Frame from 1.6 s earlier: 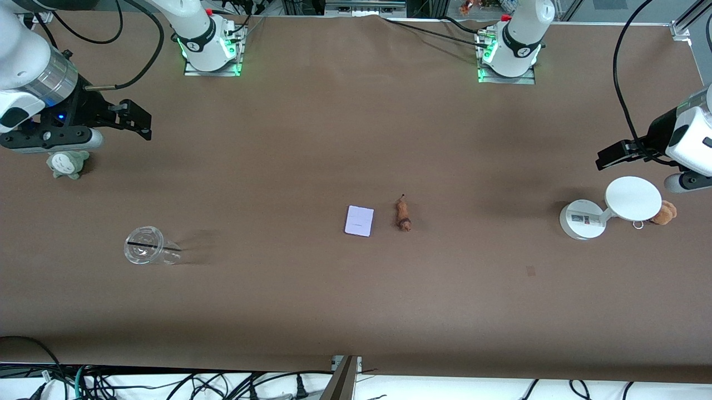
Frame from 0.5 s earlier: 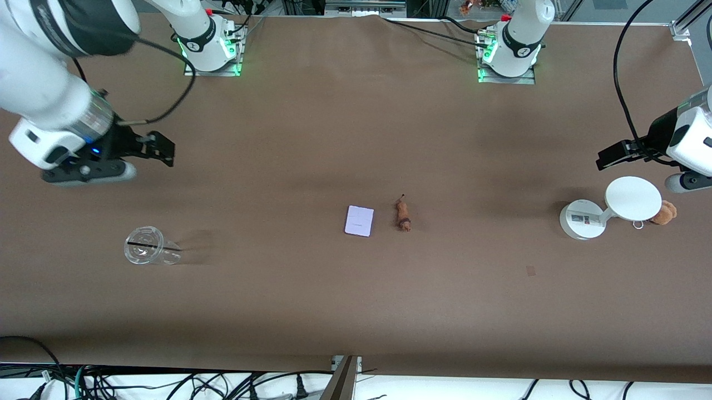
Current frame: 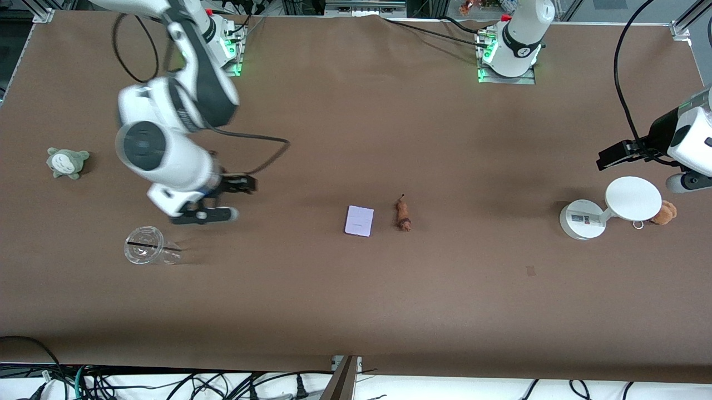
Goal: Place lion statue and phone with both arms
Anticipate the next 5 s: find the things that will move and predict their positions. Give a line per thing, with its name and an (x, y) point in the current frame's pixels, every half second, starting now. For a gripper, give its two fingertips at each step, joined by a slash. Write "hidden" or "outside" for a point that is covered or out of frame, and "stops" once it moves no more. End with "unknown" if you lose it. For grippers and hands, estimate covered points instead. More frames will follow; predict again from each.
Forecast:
robot's left gripper: (600, 165)/(641, 157) (600, 165)/(641, 157) (600, 165)/(641, 157) (600, 165)/(641, 157) (600, 166)/(642, 158) (581, 178)/(621, 172) (479, 207)/(515, 199) (407, 225)/(439, 220) (391, 225)/(421, 222) (389, 221)/(417, 219) (398, 219)/(410, 218)
robot's right gripper: (212, 193)/(248, 190) (225, 200)/(260, 198) (141, 171)/(182, 167) (96, 155)/(139, 150) (97, 155)/(140, 150) (97, 155)/(140, 150) (99, 155)/(142, 150) (99, 156)/(142, 151) (94, 156)/(136, 152) (93, 157)/(136, 153) (99, 160)/(141, 155)

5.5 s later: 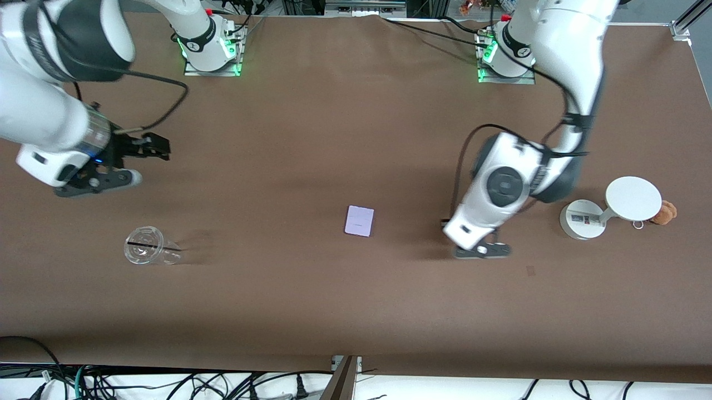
small brown lion statue: hidden (531, 238) (544, 229) (546, 223) stops
lavender folded phone: (359, 221) (359, 221) (359, 221) (359, 221) (359, 221) (359, 221) (340, 227) (320, 234) (299, 240) (254, 251) (240, 248)
robot's left gripper: (454, 232)/(467, 232) (524, 242)/(536, 241) (536, 232)/(547, 230) (539, 225)/(550, 224) (544, 225)/(556, 224) (541, 228)/(562, 226) (539, 225)/(572, 221) (553, 214)/(594, 209) (586, 199)/(629, 190) (597, 189)/(643, 181) (600, 167)/(646, 163)
robot's right gripper: (126, 165)/(167, 157) (245, 184)/(281, 186) (321, 204)/(350, 211) (336, 218)/(363, 229) (346, 216)/(373, 223) (347, 215)/(375, 220) (346, 218)/(371, 222) (337, 221)/(361, 223) (287, 238)/(313, 237) (237, 249)/(263, 247) (228, 245)/(252, 246)

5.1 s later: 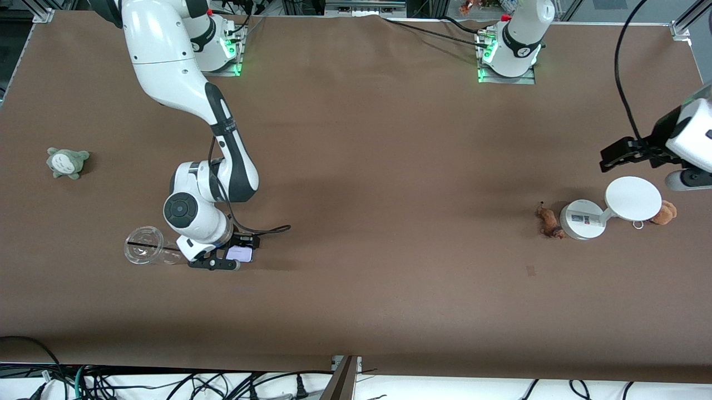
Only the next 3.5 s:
robot's right gripper: (228, 244)/(252, 246) (216, 239)/(246, 241) (163, 191)/(199, 192) (119, 171)/(162, 172) (116, 153)/(160, 153) (121, 136)/(164, 134) (111, 136)/(154, 133) (107, 139)/(151, 135)

